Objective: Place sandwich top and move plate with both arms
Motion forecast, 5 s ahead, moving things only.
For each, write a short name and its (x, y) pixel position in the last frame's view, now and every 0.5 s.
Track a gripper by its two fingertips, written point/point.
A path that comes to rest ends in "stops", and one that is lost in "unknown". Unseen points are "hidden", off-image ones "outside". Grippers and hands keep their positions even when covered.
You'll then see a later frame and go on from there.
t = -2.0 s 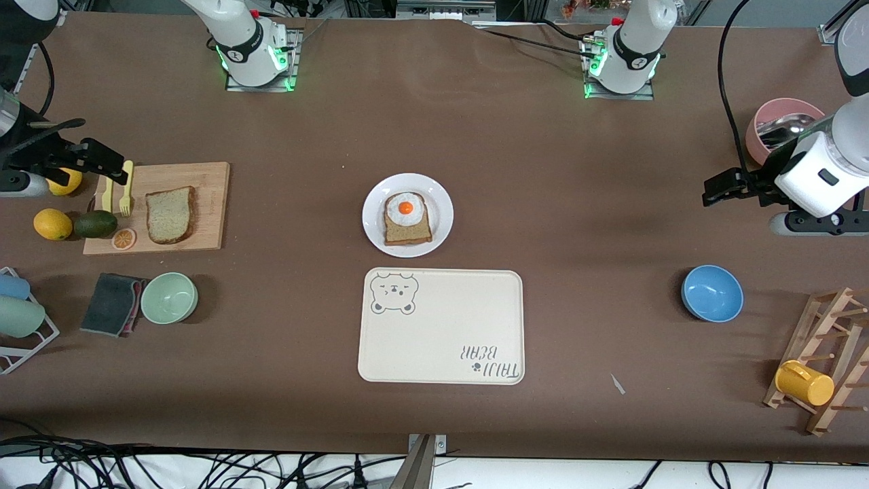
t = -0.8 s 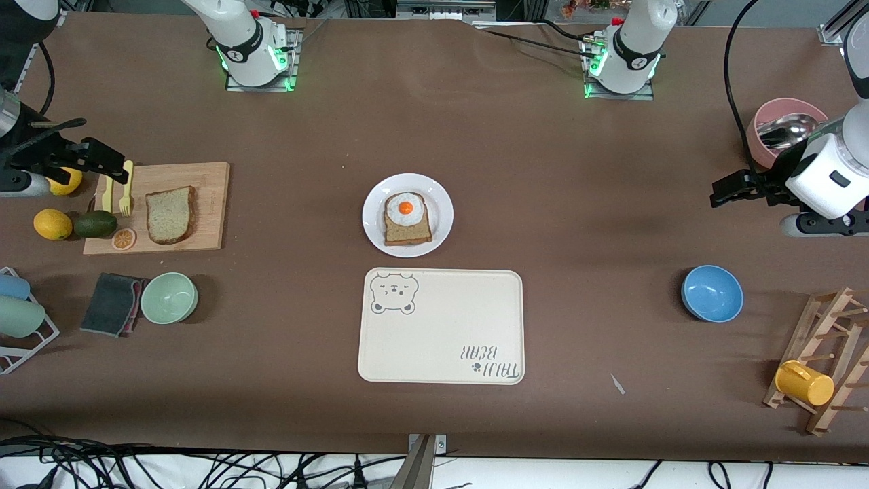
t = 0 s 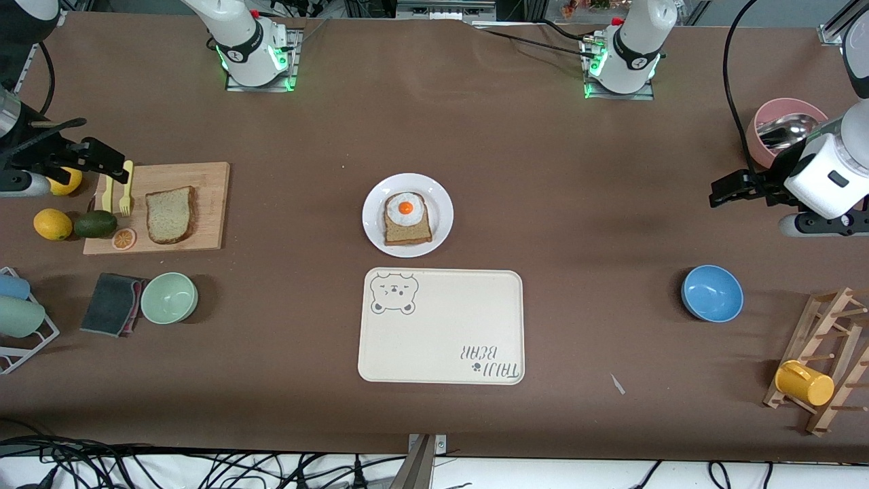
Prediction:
robot's right gripper: (71, 180)/(124, 179) (72, 179)/(125, 179) (70, 178)/(125, 177) (80, 176)/(132, 176) (95, 190)/(145, 190) (130, 217)/(176, 214) (162, 221)/(197, 218) (168, 216)/(192, 215) (175, 215)/(192, 214) (180, 215)/(185, 215) (171, 220)/(174, 220)

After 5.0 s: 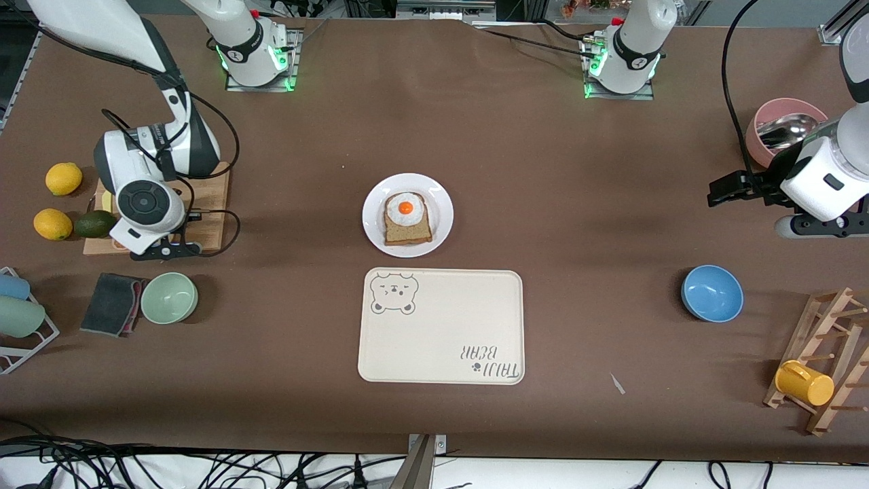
top bread slice: hidden hidden (296, 208) (355, 206) (396, 205) (401, 208) stops
robot's right gripper: (170, 219)/(172, 219) (218, 222)/(220, 222) (307, 213)/(310, 213) (390, 190)/(392, 190) (416, 199)/(418, 200) (413, 207)/(424, 210) (395, 215)/(432, 224) (335, 221)/(378, 225) (236, 237)/(279, 231) (155, 215)/(200, 211) (68, 190)/(120, 192)

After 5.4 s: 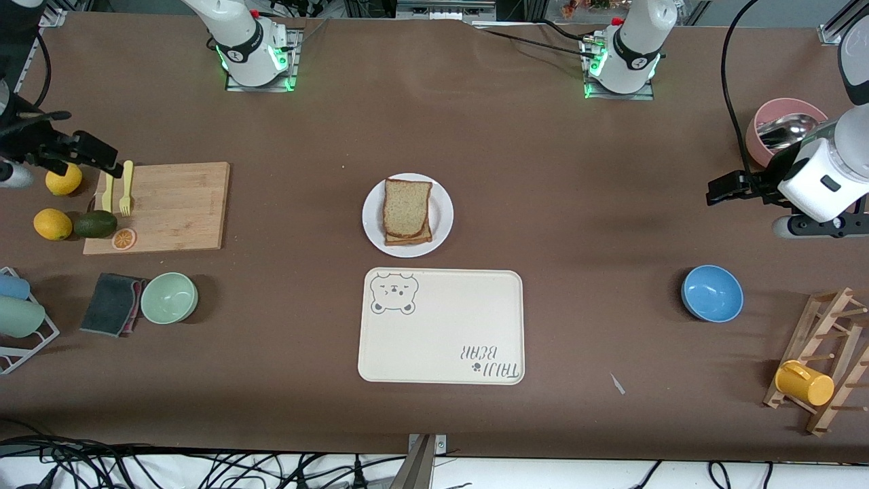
robot's left gripper: (709, 200)/(761, 199) (709, 200)/(761, 199) (709, 200)/(761, 199) (708, 201)/(759, 200) (660, 240)/(707, 242) (609, 252)/(649, 255) (558, 252)/(593, 253) (507, 252)/(536, 249) (471, 245)/(498, 241) (451, 240)/(479, 239) (445, 229)/(468, 234)

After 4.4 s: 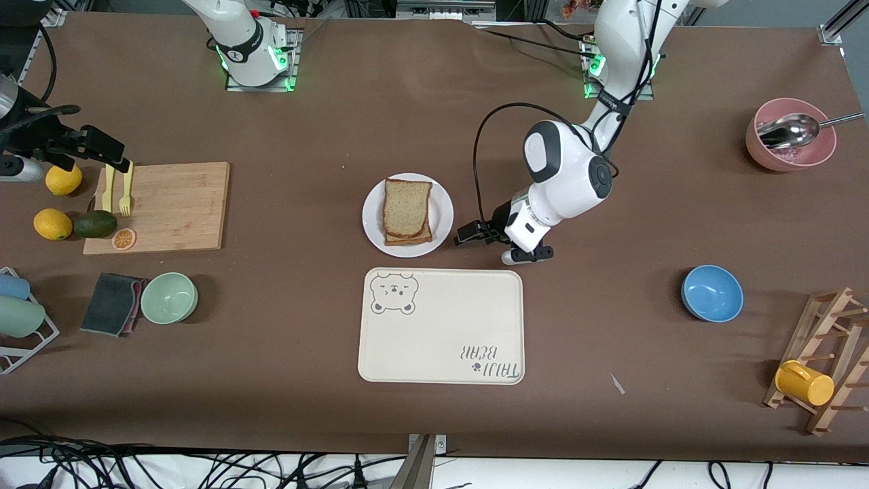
robot's left gripper: (454, 241)/(482, 240) (444, 230)/(468, 234) (436, 214)/(458, 221) (437, 211)/(458, 218) (437, 211)/(455, 217) (433, 209)/(447, 213) (435, 210)/(443, 212) (437, 210)/(439, 211) (436, 210)/(438, 210) (436, 212)/(438, 213) (439, 218)/(440, 218)

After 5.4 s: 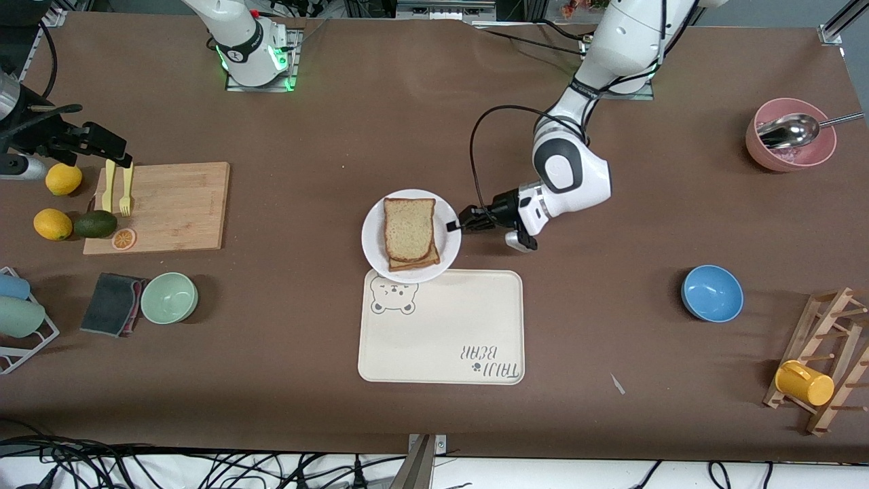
top bread slice: (409, 230) (424, 267) (436, 295) (441, 312) (439, 312) (442, 316) (447, 321) stops
white round plate: (411, 236) (427, 274) (440, 302) (445, 318) (443, 318) (446, 321) (451, 326) stops
bottom bread slice: (411, 240) (428, 279) (441, 307) (446, 322) (444, 322) (448, 326) (453, 331) stops
robot's left gripper: (446, 228)/(447, 229) (462, 263)/(463, 263) (474, 291)/(474, 291) (477, 302)/(478, 302) (475, 303)/(475, 303) (476, 304)/(477, 304) (483, 311)/(484, 311) (477, 314)/(488, 313) (490, 309)/(503, 310) (497, 296)/(511, 299) (521, 280)/(540, 283)

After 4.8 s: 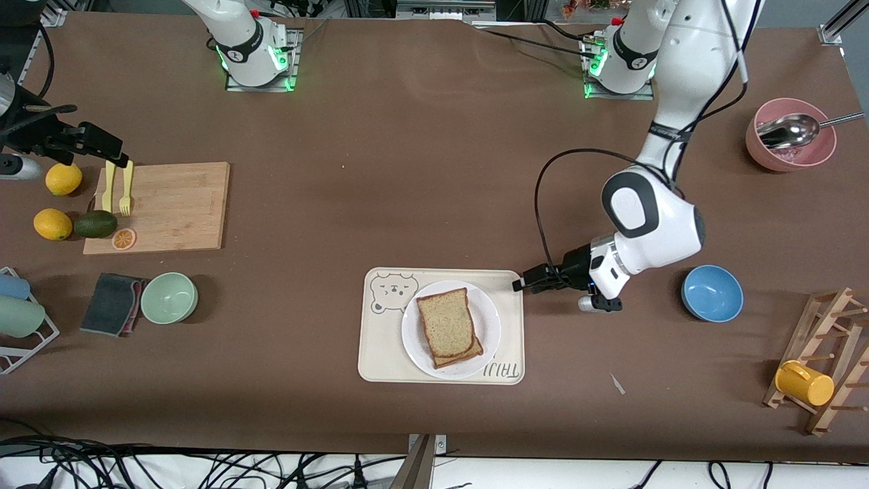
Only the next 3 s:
robot's left gripper: (512, 287)/(529, 290) (532, 261)/(554, 264) (566, 213)/(599, 217) (615, 184)/(658, 186) (673, 178)/(723, 177) (688, 185)/(739, 184) (694, 191)/(745, 189)

